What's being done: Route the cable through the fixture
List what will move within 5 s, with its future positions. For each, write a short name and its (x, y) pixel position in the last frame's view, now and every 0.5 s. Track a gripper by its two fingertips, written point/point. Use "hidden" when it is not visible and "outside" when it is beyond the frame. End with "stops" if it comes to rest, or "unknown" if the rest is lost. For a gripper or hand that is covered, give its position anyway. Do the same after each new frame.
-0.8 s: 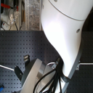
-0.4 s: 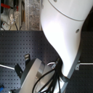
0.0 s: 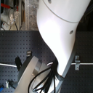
white cable: (43, 68) (44, 65) (45, 63) (46, 62) (45, 63) (46, 63) stops
robot's right gripper: (34, 75)/(34, 74) (30, 71)/(31, 70) (28, 64)/(28, 64) (28, 62)/(28, 62) (27, 59)/(28, 59) (27, 61)/(27, 60) (28, 61)/(29, 61) (27, 63)/(28, 62) (28, 63)/(29, 62) (28, 63)/(28, 63) (28, 64)/(28, 63)

